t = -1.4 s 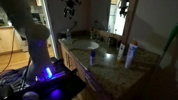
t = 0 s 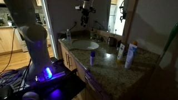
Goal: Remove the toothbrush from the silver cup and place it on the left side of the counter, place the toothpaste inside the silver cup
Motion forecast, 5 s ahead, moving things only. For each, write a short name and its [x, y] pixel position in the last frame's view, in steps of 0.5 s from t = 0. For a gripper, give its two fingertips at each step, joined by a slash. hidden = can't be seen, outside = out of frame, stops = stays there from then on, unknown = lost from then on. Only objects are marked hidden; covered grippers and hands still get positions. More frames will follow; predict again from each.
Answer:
gripper: [85, 27]/[82, 26] [88, 28]/[87, 26] [95, 31]/[95, 30] [99, 36]/[100, 34] [102, 38]/[105, 36] [104, 39]/[109, 38] [105, 39]/[110, 37] [105, 37]/[111, 35] [106, 36]/[111, 34] [106, 35]/[110, 34] [108, 35]/[108, 35]

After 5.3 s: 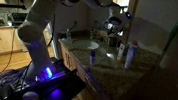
toothbrush: [109, 38] [109, 32] [108, 27] [100, 29] [87, 48] [88, 49] hidden hidden hidden hidden hidden
gripper: [108, 35]/[108, 35] [109, 33]/[109, 32] [107, 23]/[107, 23] [102, 22]/[102, 22] [105, 40]/[106, 40] [108, 44]/[110, 43] [105, 36]/[106, 34] [102, 35]/[102, 32] [88, 34]/[87, 31] [85, 35]/[83, 32] [83, 38]/[80, 35]

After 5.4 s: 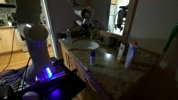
toothbrush: hidden hidden hidden hidden hidden hidden hidden hidden hidden [86, 45] [83, 40]
gripper: [83, 38]/[81, 36] [83, 43]/[80, 40] [84, 45]/[81, 43] [86, 47]/[83, 45] [86, 48]/[83, 45] [87, 50]/[84, 47] [87, 50]/[85, 48] [87, 50]/[86, 49] [87, 49]/[86, 49] [86, 44]/[86, 44] [83, 39]/[83, 39]

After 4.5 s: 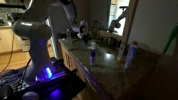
toothbrush: [86, 45] [83, 40] [80, 36] [79, 35] [79, 36] stops
gripper: [86, 45]/[86, 44] [84, 39]/[83, 39] [80, 35]/[80, 34] [79, 34]/[79, 33] [80, 36]/[80, 36] [82, 37]/[81, 36] [84, 32]/[81, 31] [87, 28]/[83, 27] [89, 27]/[87, 26] [101, 31]/[98, 29] [106, 31]/[103, 28]

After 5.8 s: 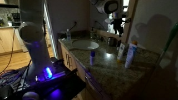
dark toothpaste tube: [119, 45] [119, 45] [119, 45] [120, 44] [120, 44] [114, 35] [108, 26] [109, 29] [110, 32] [111, 36] [111, 40]
gripper: [120, 37]/[116, 34] [122, 41]/[118, 38] [121, 44]/[118, 42] [120, 43]/[120, 43] [122, 40]/[121, 40] [116, 24]/[116, 24] [109, 24]/[109, 24] [109, 27]/[109, 27] [112, 30]/[112, 30] [113, 32]/[113, 32] [113, 36]/[112, 35]

